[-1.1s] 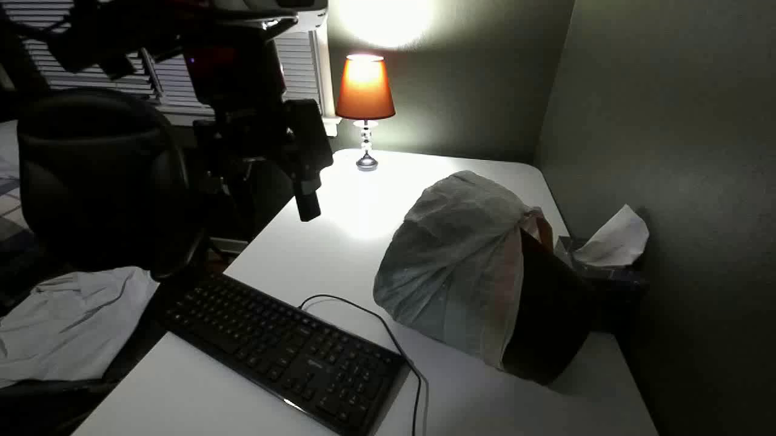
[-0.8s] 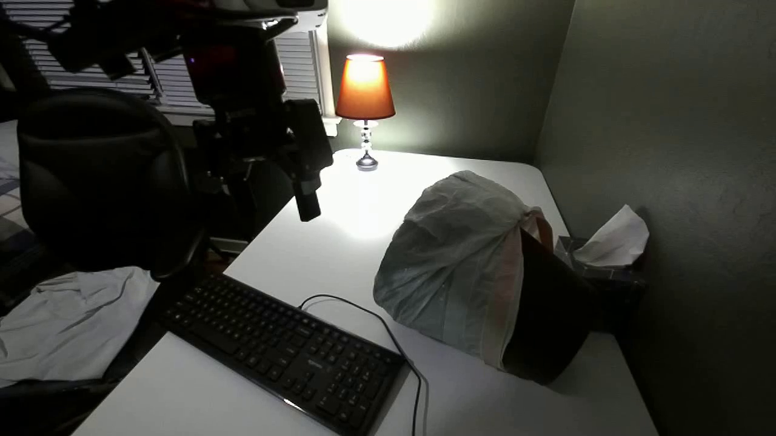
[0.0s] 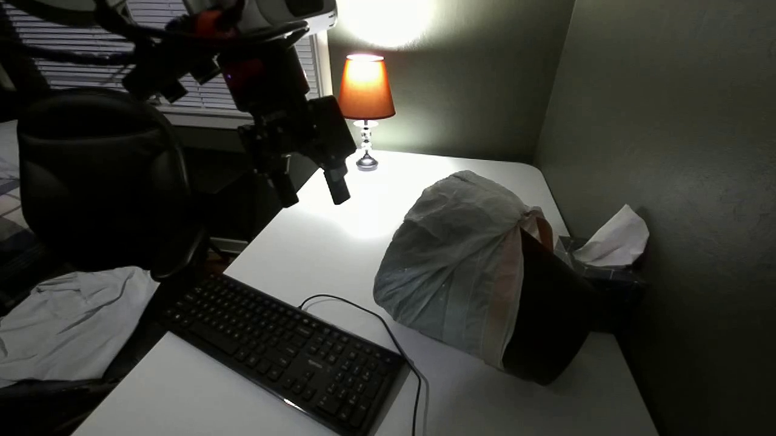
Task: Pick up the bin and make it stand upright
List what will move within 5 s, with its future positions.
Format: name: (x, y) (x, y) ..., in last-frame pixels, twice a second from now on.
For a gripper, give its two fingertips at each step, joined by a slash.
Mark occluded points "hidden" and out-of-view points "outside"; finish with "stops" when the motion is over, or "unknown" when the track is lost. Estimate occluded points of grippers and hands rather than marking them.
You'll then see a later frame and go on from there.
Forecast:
black bin with white liner: (481, 279) (481, 279) (481, 279) (481, 279) (481, 279) (481, 279) (482, 278) (478, 272) (460, 258) (424, 236) (396, 223)
gripper: (345, 202)/(296, 206) (376, 196)/(341, 207) (397, 202)/(368, 210) (418, 207)/(393, 213) (435, 214)/(409, 219) (445, 224)/(424, 227) (446, 228)/(440, 229) (449, 225)/(446, 226) (437, 207)/(434, 207) (417, 185)/(413, 185) (418, 173)/(413, 172)

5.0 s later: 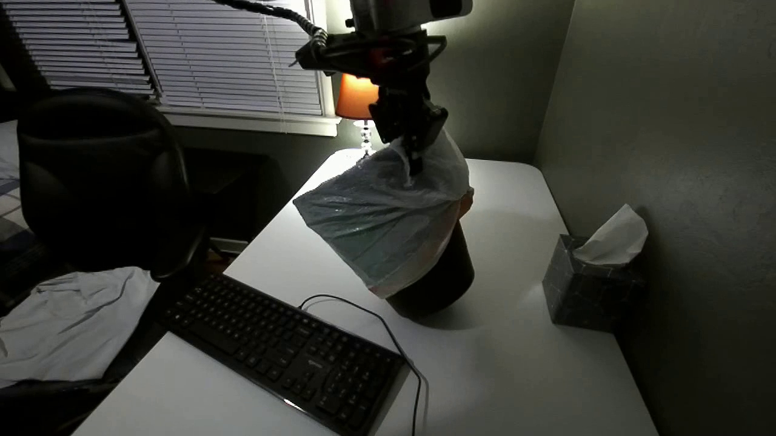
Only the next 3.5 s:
black bin with white liner: (396, 223) (389, 220) (382, 218) stops
gripper: (418, 173)/(413, 172) (417, 182)/(412, 179) (418, 199)/(414, 195) (427, 207)/(417, 198) (443, 203)/(410, 175) (445, 178)/(403, 147) (431, 157)/(390, 136) (416, 151)/(377, 134)

